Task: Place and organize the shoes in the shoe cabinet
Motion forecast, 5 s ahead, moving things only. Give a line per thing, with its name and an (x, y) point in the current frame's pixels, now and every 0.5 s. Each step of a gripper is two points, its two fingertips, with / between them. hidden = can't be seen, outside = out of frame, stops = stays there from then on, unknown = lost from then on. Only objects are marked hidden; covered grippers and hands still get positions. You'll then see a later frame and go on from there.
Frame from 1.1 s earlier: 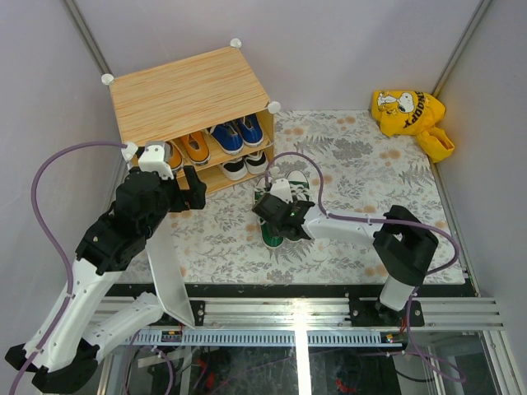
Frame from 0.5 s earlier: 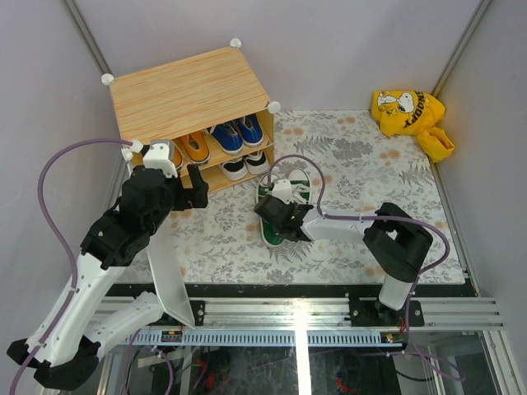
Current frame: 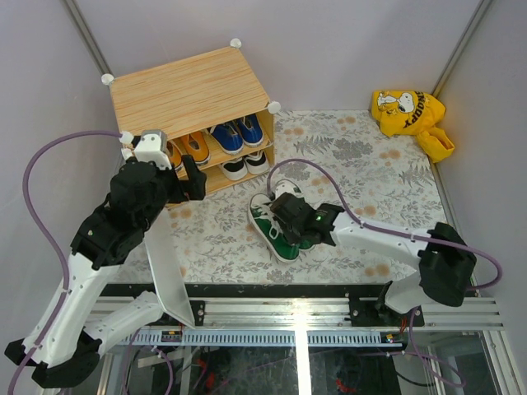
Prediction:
green sneaker: (273, 228) (229, 232) (197, 219) (189, 196) (182, 192) (182, 192) (182, 192) (182, 192) (182, 192) (182, 192) (176, 189)
green sneaker: (295, 214) (246, 216) (215, 205) (209, 186) (201, 182) (201, 182) (201, 182) (201, 180) (199, 169) (198, 166) hidden
robot's right gripper: (289, 233)/(290, 233) (248, 232)/(248, 232) (213, 213)/(214, 213) (205, 193)/(205, 193) (182, 190)/(194, 182) (186, 185)/(200, 175) (208, 200)/(211, 197) (209, 202)/(211, 200) (208, 182)/(210, 181) (221, 199)/(223, 197) (194, 212)/(197, 210)

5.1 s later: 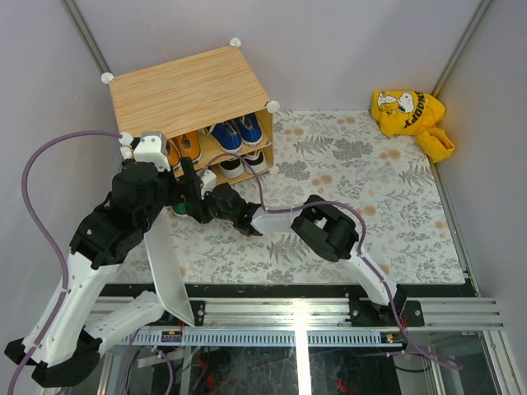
green sneaker: (175, 188) hidden hidden hidden hidden hidden (167, 172) hidden hidden hidden hidden
white translucent cabinet door: (163, 251) (163, 251) (163, 251) (163, 251) (163, 251) (163, 251) (165, 249) (177, 239) (188, 228) (208, 181) (206, 161)
robot's left gripper: (165, 177)/(200, 176) (162, 177)/(197, 176) (163, 179)/(197, 178) (162, 179)/(197, 177) (161, 180)/(196, 178) (162, 179)/(197, 176) (155, 166)/(189, 158) (116, 191)/(146, 170) (134, 216)/(161, 195) (198, 158)/(220, 142) (217, 120)/(242, 110)
robot's right gripper: (188, 211)/(191, 209) (185, 192)/(188, 190) (197, 191)/(201, 190) (178, 204)/(181, 202) (172, 198)/(176, 195) (190, 198)/(195, 193) (215, 214)/(232, 198) (257, 225)/(279, 208) (294, 215)/(320, 202) (315, 207)/(344, 198) (312, 203)/(341, 196)

